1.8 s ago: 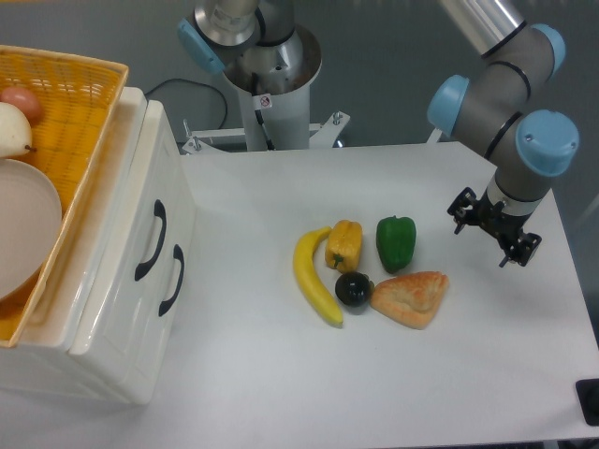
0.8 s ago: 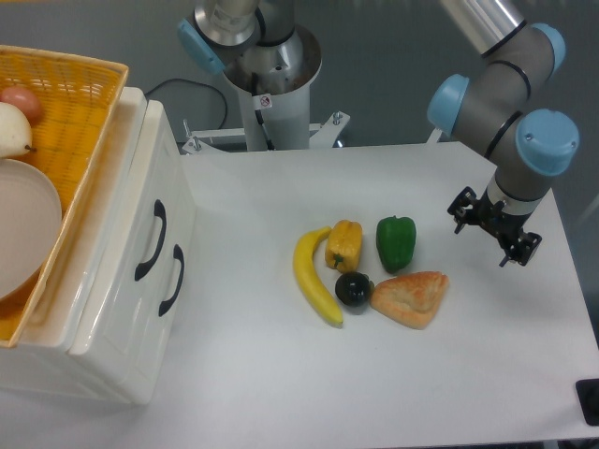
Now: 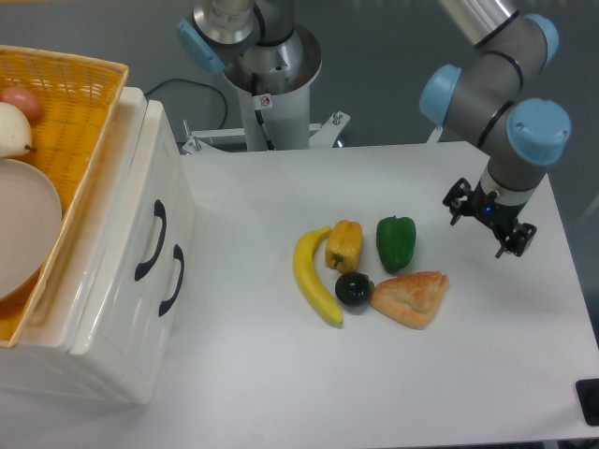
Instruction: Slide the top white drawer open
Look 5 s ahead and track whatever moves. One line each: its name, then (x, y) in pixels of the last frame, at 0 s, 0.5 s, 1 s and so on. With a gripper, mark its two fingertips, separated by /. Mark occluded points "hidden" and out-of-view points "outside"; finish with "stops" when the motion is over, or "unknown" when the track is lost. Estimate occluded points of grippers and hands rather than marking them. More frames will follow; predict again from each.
gripper: (502, 249)/(460, 219) (509, 229)/(458, 208) (487, 219)/(435, 204) (424, 208)/(370, 197) (388, 210)/(330, 199) (335, 217)/(278, 210) (248, 232)/(191, 220) (231, 242)/(174, 230) (233, 241)/(176, 229) (228, 242)/(172, 231) (217, 247)/(162, 234)

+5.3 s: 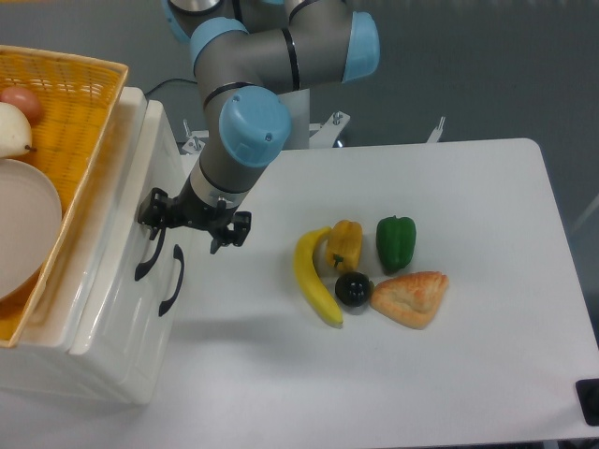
white drawer with black handle: (75, 234) (75, 234) (76, 234) (77, 234) (79, 234) (81, 234) (84, 235) (89, 235) (95, 236) (109, 236) (128, 238)
gripper: (218, 247)/(163, 235) (215, 246)/(166, 235) (213, 246)/(166, 236) (205, 246)/(166, 237) (197, 245)/(167, 238) (193, 245)/(168, 238) (192, 244)/(170, 238) (192, 244)/(174, 239) (198, 244)/(181, 240) (214, 246)/(196, 243) (234, 248)/(217, 245)

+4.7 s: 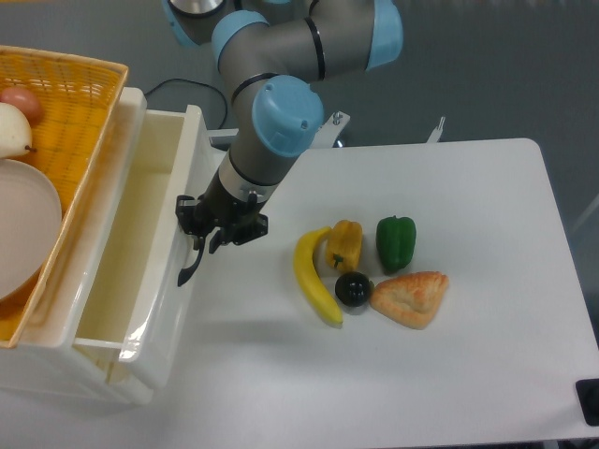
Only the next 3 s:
white drawer with black handle: (114, 237) (135, 238) (151, 239) (166, 241) (172, 241) stops
gripper: (220, 247)/(203, 244) (242, 248)/(225, 245) (267, 249)/(250, 245) (289, 248)/(272, 245) (300, 249)/(283, 246) (350, 246)/(296, 236) (408, 242)/(350, 232)

